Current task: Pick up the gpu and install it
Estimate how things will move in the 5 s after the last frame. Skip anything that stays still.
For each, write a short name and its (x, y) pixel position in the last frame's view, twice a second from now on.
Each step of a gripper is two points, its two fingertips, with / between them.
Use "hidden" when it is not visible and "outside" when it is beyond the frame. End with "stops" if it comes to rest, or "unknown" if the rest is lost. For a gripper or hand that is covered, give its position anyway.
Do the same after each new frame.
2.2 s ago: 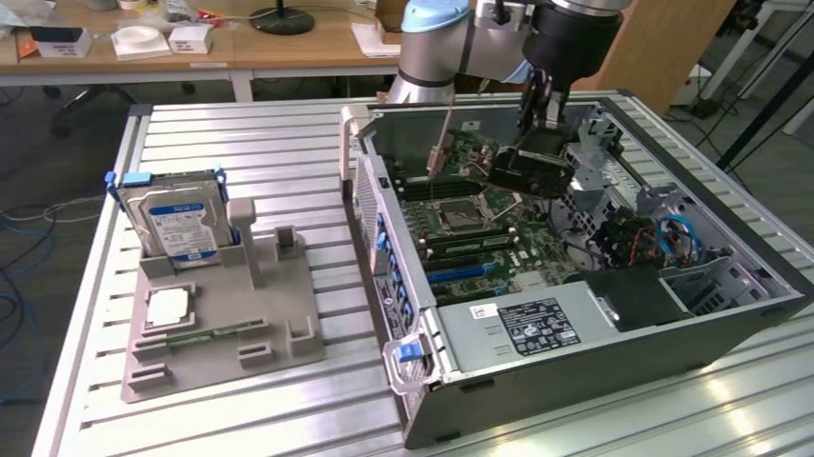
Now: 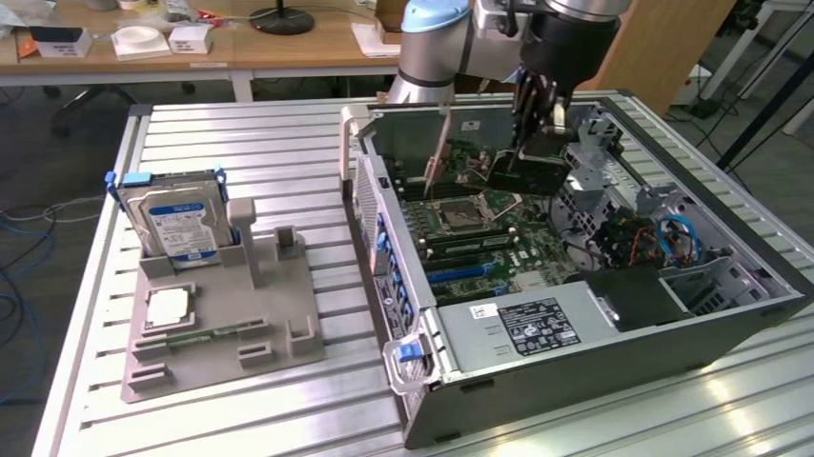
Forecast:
graphics card: (499, 168) (498, 169) (497, 170) (496, 170) (496, 171) (497, 173) (497, 175) (498, 177) (499, 182) (498, 184) (497, 188)

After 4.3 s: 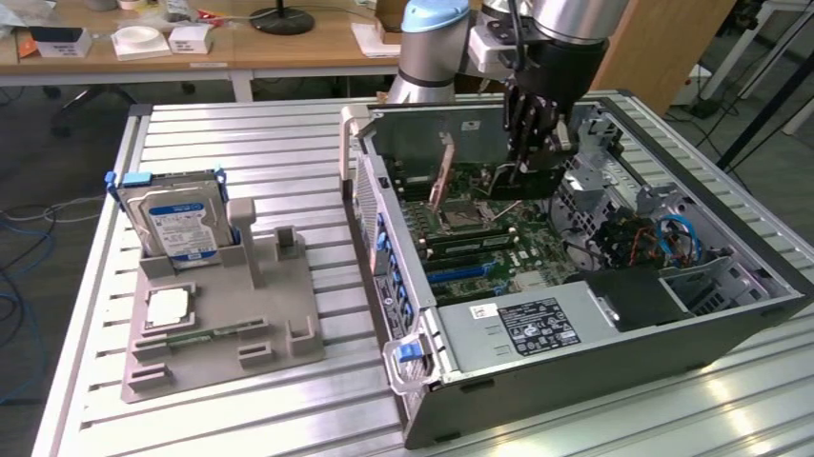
graphics card: (499, 183) (498, 187) (497, 191) (495, 195) (494, 199) (492, 204) (491, 208) (490, 211) (489, 215) (488, 219) (487, 222)
gripper: (512, 174)/(517, 183) (511, 176)/(516, 186) (509, 181)/(514, 190) (507, 186)/(512, 195) (506, 189)/(511, 199) (504, 195)/(509, 204) (502, 199)/(507, 209) (500, 203)/(505, 212) (500, 205)/(505, 215) (498, 210)/(503, 220) (497, 215)/(502, 225)

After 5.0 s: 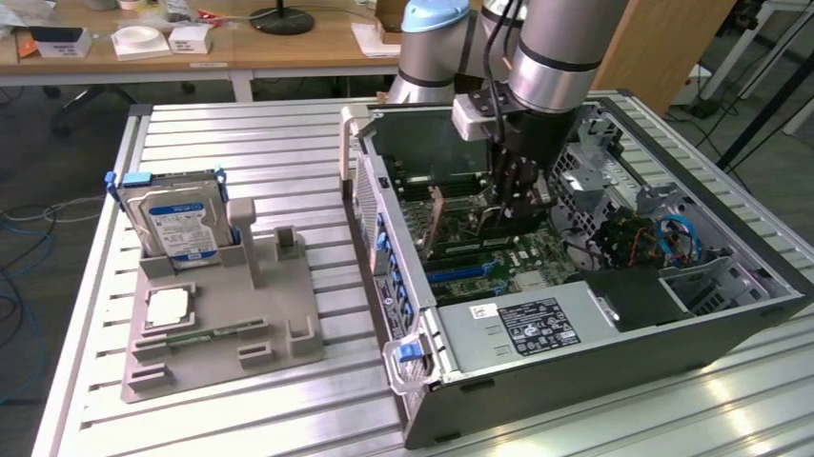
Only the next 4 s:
graphics card: (487, 222) (484, 227) (481, 231) (478, 235) (476, 239) (473, 243) (470, 246) (465, 248) (462, 249)
gripper: (497, 215)/(502, 225) (495, 218)/(500, 227) (494, 222)/(499, 231) (492, 225)/(497, 235) (488, 229)/(493, 239) (485, 234)/(490, 244) (482, 239)/(486, 249) (476, 242)/(481, 251) (473, 244)/(478, 254)

